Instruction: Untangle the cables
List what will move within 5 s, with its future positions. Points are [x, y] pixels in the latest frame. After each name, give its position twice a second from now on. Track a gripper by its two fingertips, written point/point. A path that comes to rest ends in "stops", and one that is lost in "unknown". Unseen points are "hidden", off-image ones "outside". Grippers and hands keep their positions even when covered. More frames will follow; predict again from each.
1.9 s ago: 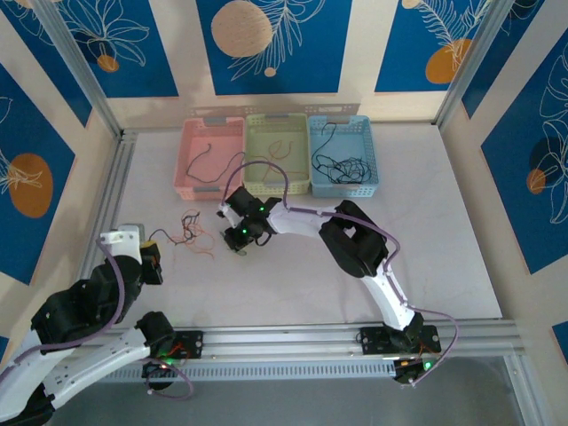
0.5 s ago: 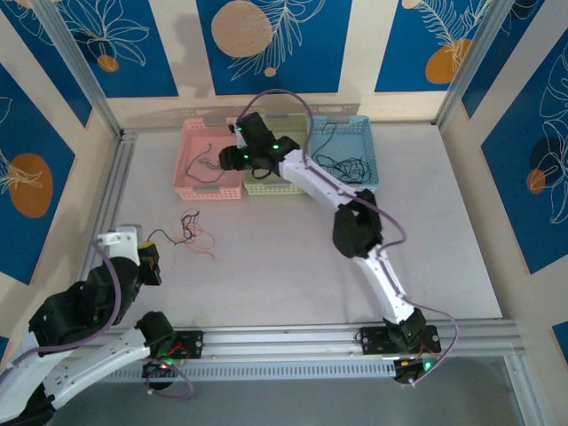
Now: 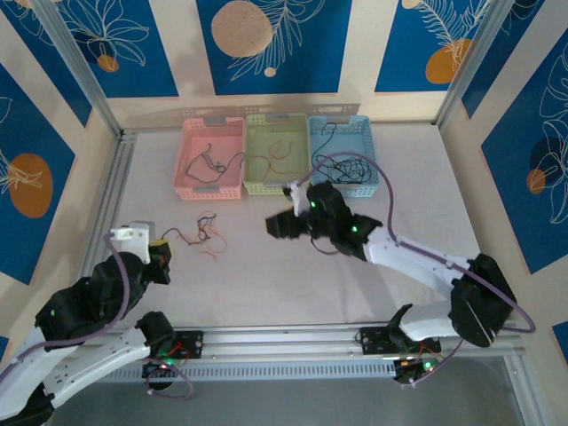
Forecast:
orange cable: [207, 237] [241, 236] [266, 236] [267, 233] [277, 230] [274, 225] [309, 221] [364, 219] [363, 204] [330, 138] [304, 108]
black cable: [195, 230] [229, 228] [252, 227] [241, 226] [205, 227] [163, 226] [166, 231] [153, 234] [169, 236] [187, 234] [183, 232]
robot's left gripper: [167, 240]/[167, 240] [223, 228]/[224, 228] [223, 227]/[224, 227] [221, 228]/[222, 228] [165, 227]/[166, 227] [108, 243]/[109, 243] [116, 245]/[117, 245] [118, 246]/[119, 246] [141, 246]/[142, 246] [157, 245]/[158, 245] [154, 245]/[155, 245]
robot's right gripper: [266, 220]/[276, 216] [275, 251]/[285, 245] [273, 253]/[285, 248] [275, 250]/[277, 249] [318, 235]/[318, 235] [330, 236]/[330, 236] [342, 234]/[342, 234] [401, 238]/[401, 238] [374, 209]/[374, 209] [348, 127]/[348, 128] [321, 70]/[321, 71]

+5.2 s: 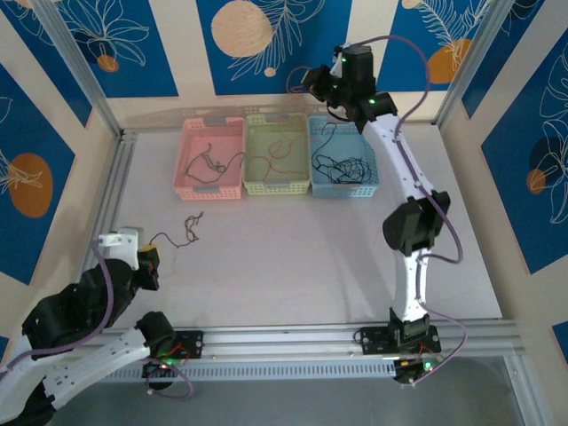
orange cable: [294, 113] [277, 147] [271, 153] stops
black cable: [181, 232] [183, 234] [190, 234] [206, 240] [229, 245] [243, 251] [249, 257] [252, 255] [255, 244] [287, 210] [319, 175]
robot's left gripper: [155, 245]/[155, 245] [155, 245]/[156, 245] [159, 245]/[160, 245] [174, 247]/[175, 248] [201, 248]/[201, 248] [204, 250]/[205, 250] [207, 254]/[207, 254] [209, 255]/[209, 256] [210, 256]/[210, 256] [201, 257]/[201, 258] [196, 244]/[217, 255]
robot's right gripper: [305, 80]/[305, 80] [281, 130]/[287, 134] [287, 154]/[299, 158] [275, 229]/[286, 225] [262, 236]/[271, 226] [271, 243]/[280, 228] [281, 251]/[289, 232] [281, 251]/[284, 242] [292, 231]/[293, 231] [321, 210]/[322, 210] [337, 196]/[337, 196]

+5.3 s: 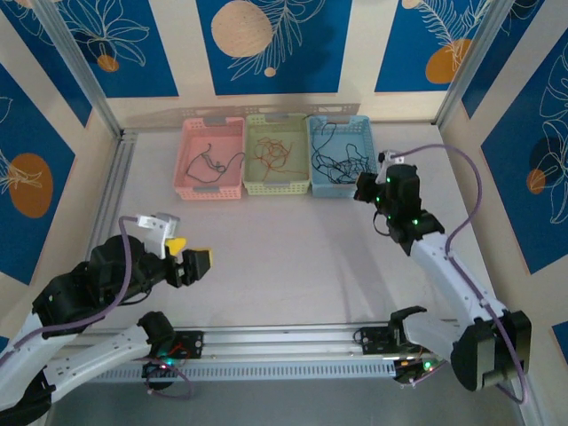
black cable: [338, 154] [345, 141] [339, 148] [335, 154] [332, 157] stops
robot's left gripper: [188, 240]/[212, 250] [170, 248]/[197, 256] [164, 248]/[192, 257] [164, 248]/[192, 256] [164, 248]/[193, 257] [164, 221]/[202, 226] [167, 217]/[202, 222] [169, 210]/[201, 213] [168, 200]/[199, 202] stops
robot's right gripper: [363, 175]/[363, 175] [373, 156]/[374, 156] [366, 160]/[366, 160] [356, 163]/[364, 164] [359, 154]/[372, 156] [356, 200]/[379, 200] [366, 212]/[387, 213] [366, 206]/[385, 206] [363, 195]/[392, 196] stops

